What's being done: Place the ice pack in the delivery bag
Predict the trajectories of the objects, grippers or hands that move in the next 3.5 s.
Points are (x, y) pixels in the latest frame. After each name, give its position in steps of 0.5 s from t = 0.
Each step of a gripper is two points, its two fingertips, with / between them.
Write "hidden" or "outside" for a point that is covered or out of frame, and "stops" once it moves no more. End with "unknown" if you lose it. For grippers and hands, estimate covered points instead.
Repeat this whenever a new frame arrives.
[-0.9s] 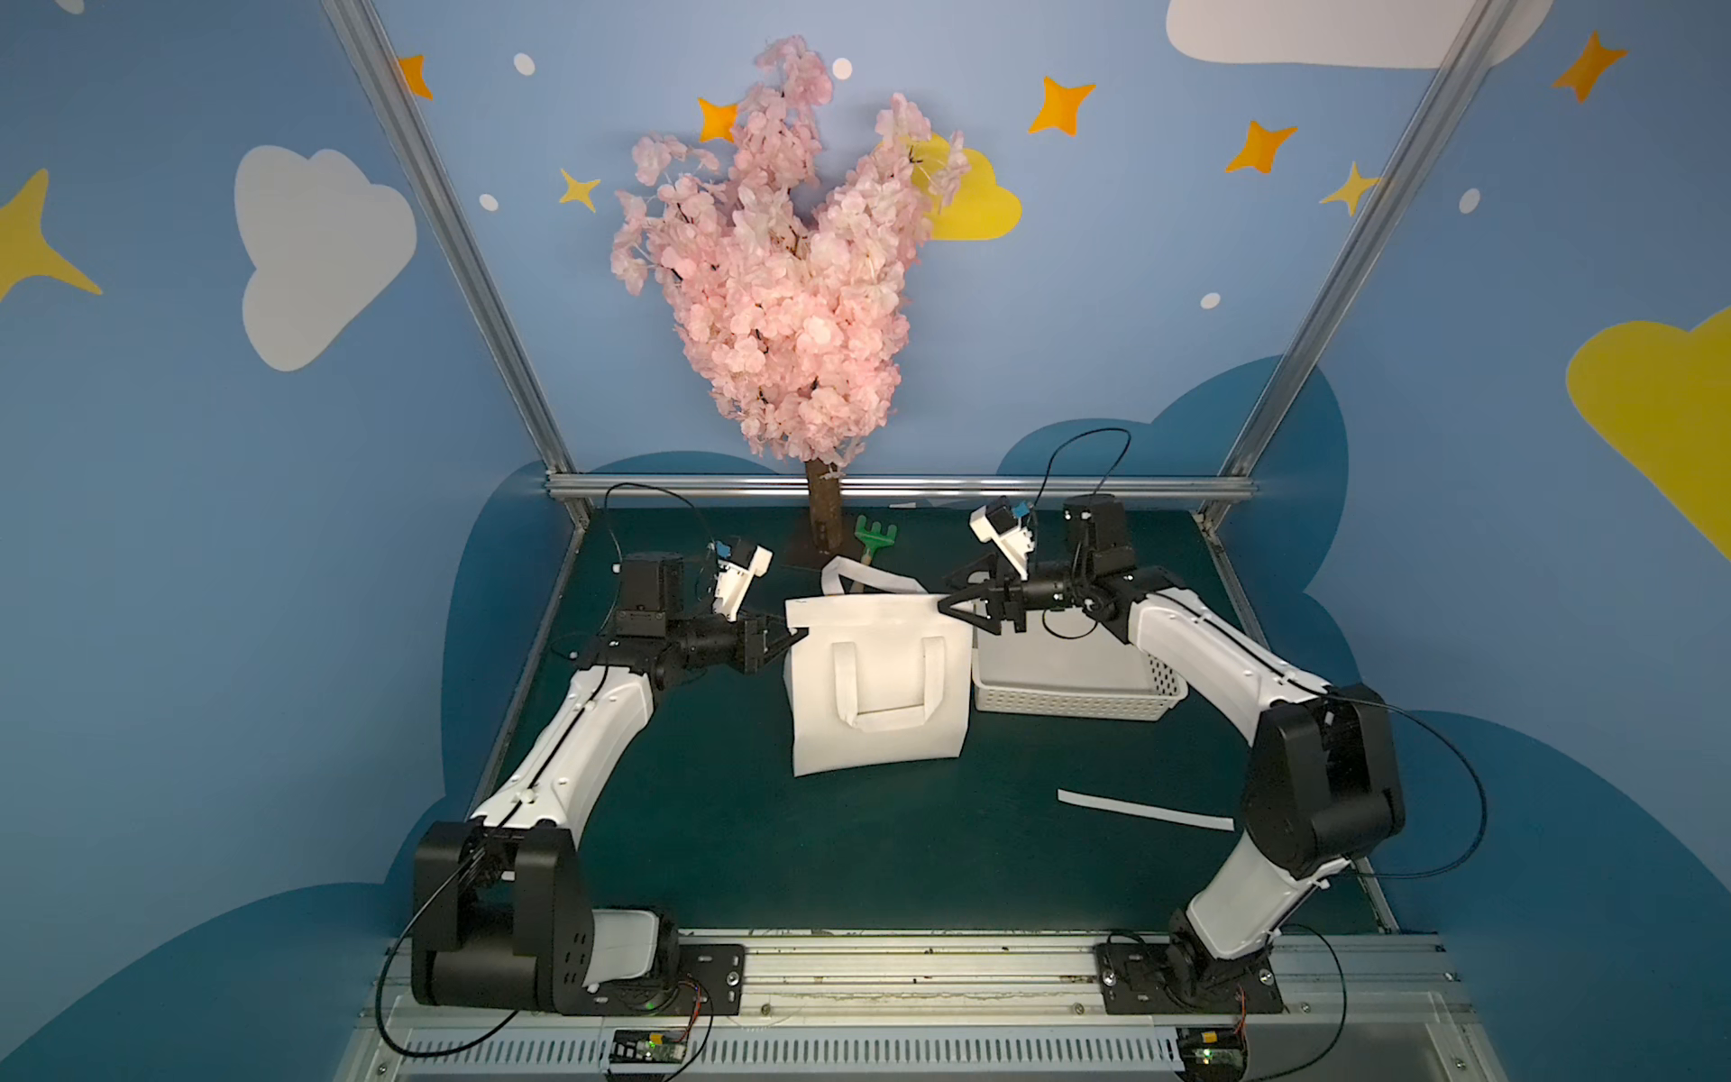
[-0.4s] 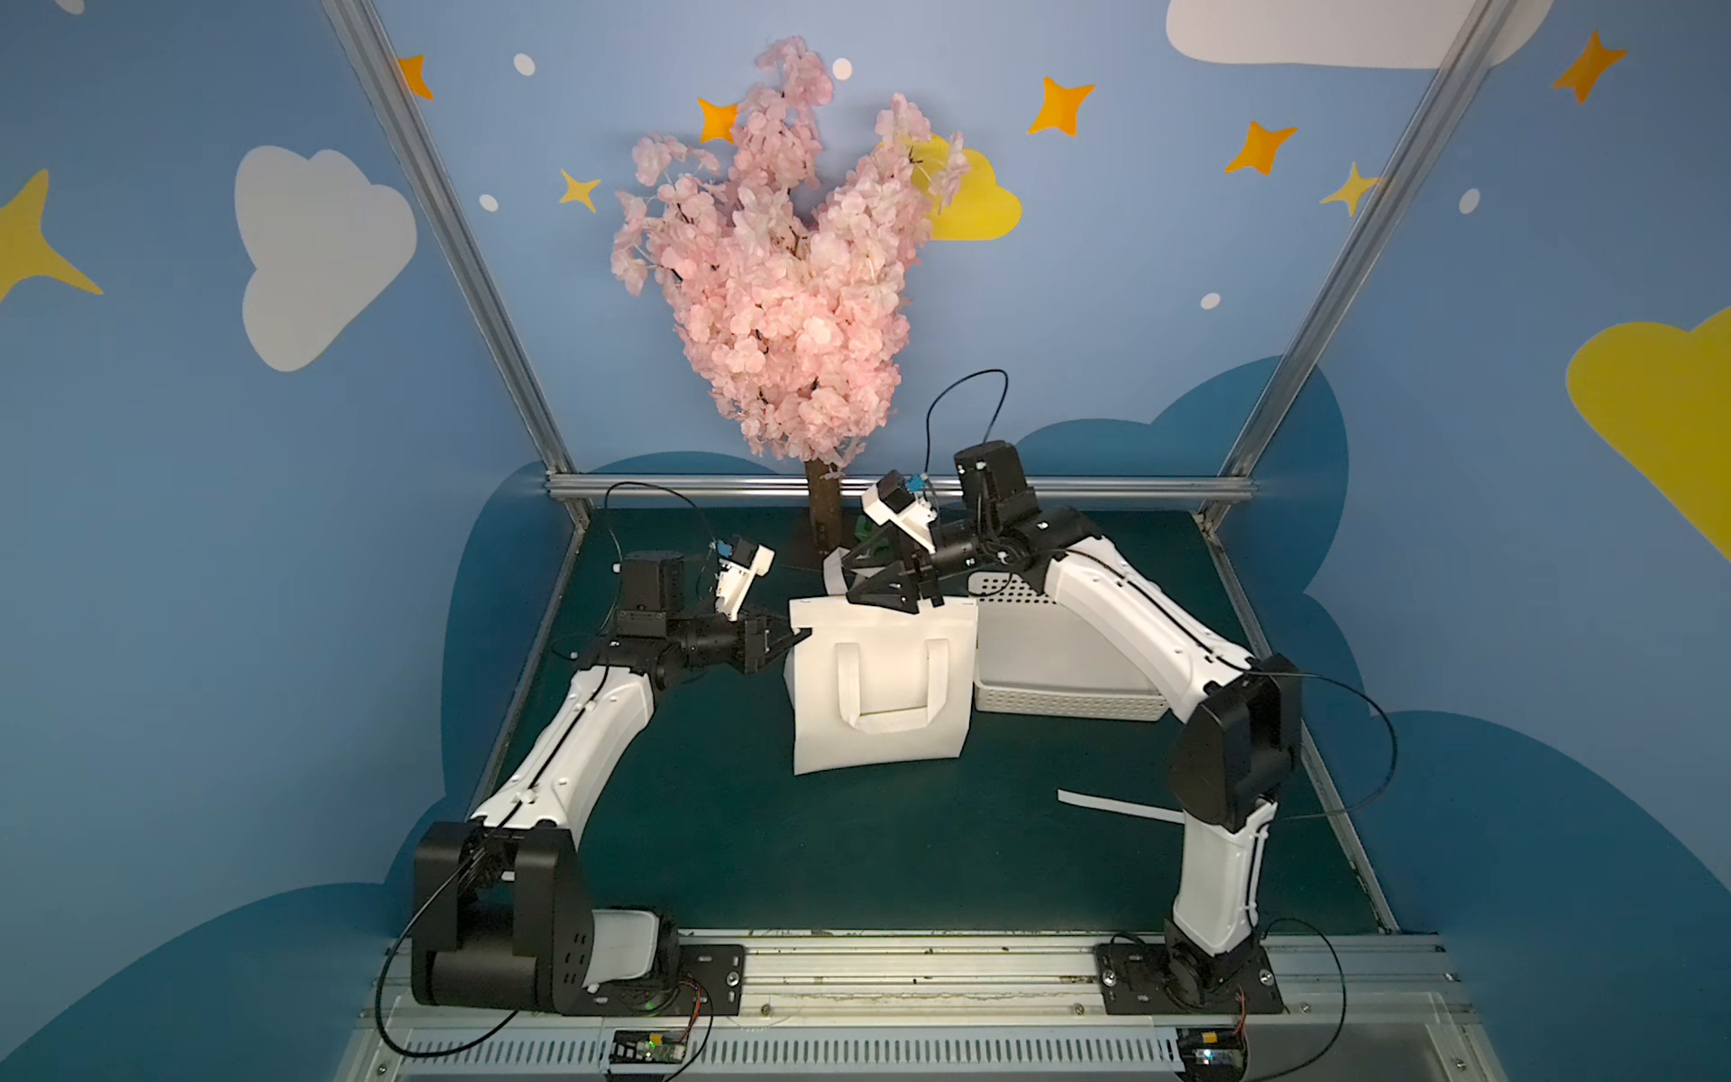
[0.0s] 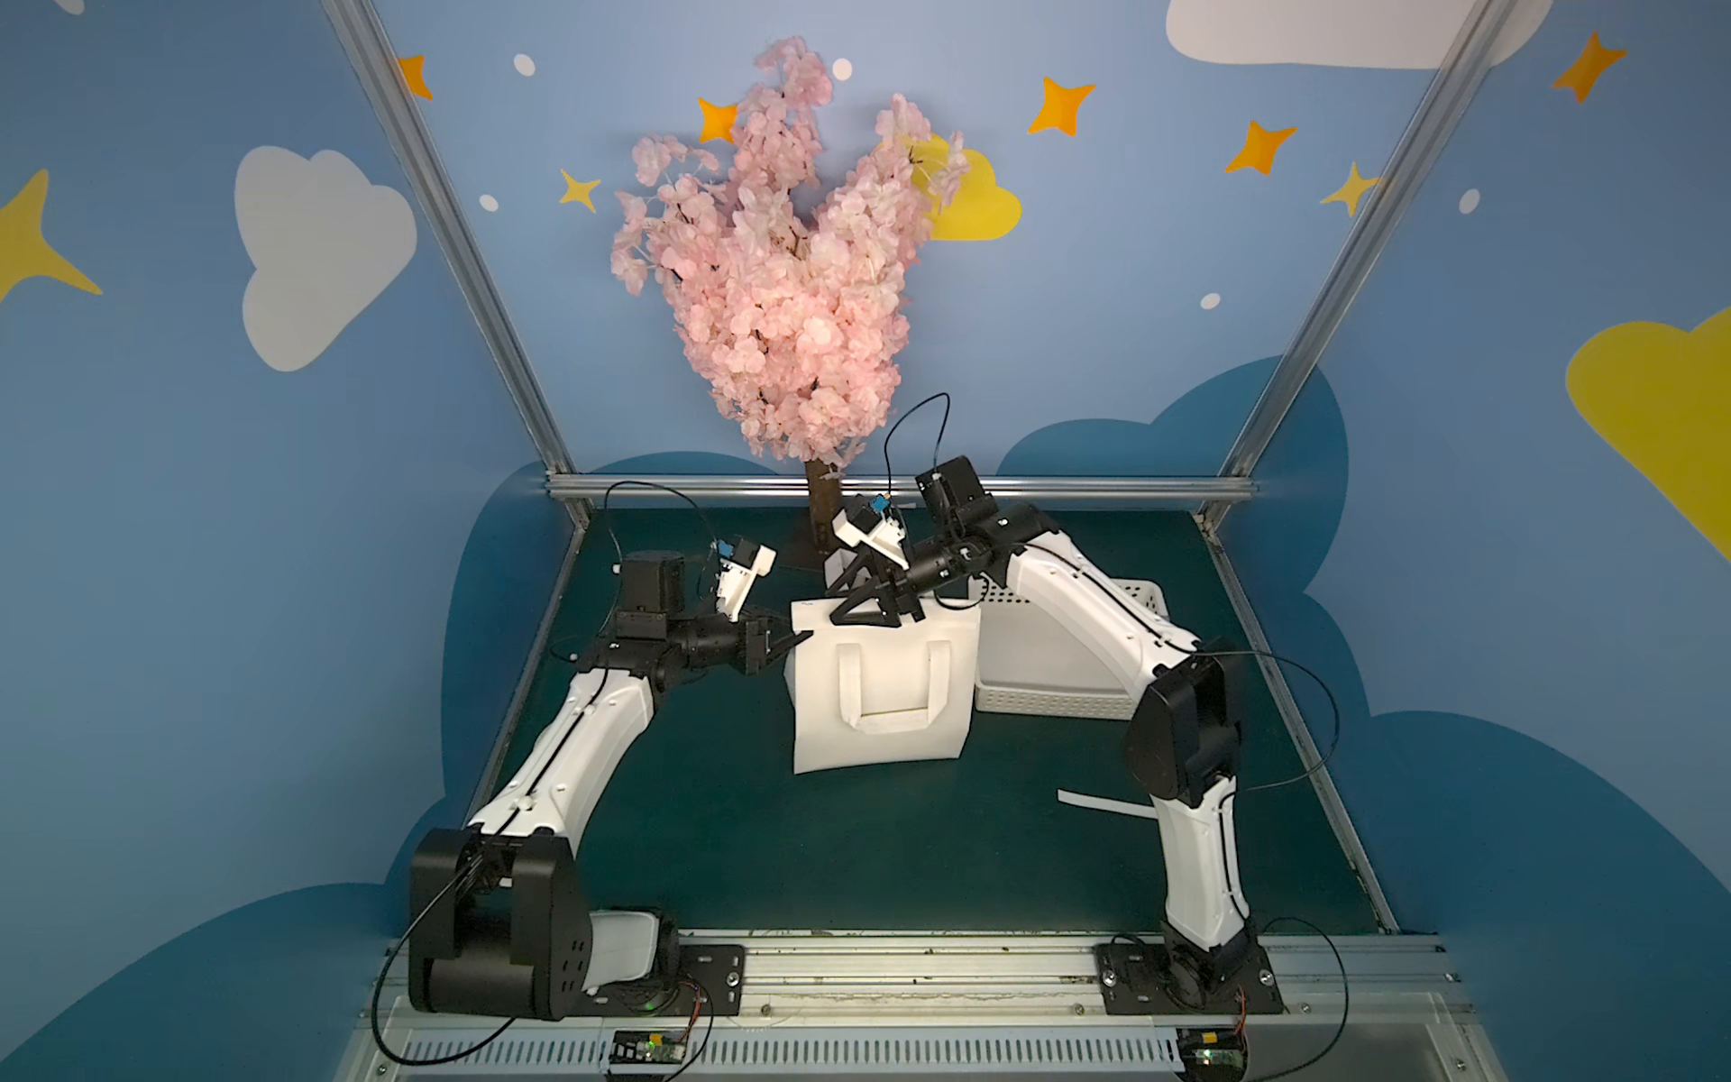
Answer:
left gripper: (814, 636)/(811, 630) (798, 646)/(795, 638) (792, 633)/(787, 625) (800, 638)/(796, 626) (798, 648)/(799, 621) (771, 632)/(779, 593) (737, 660)/(734, 620) (733, 691)/(732, 662)
right gripper: (830, 619)/(828, 590) (814, 633)/(819, 619) (811, 633)/(817, 622) (815, 634)/(820, 619) (826, 637)/(833, 606) (906, 601)/(916, 558) (1053, 649)/(1046, 608) (1088, 688)/(1091, 652)

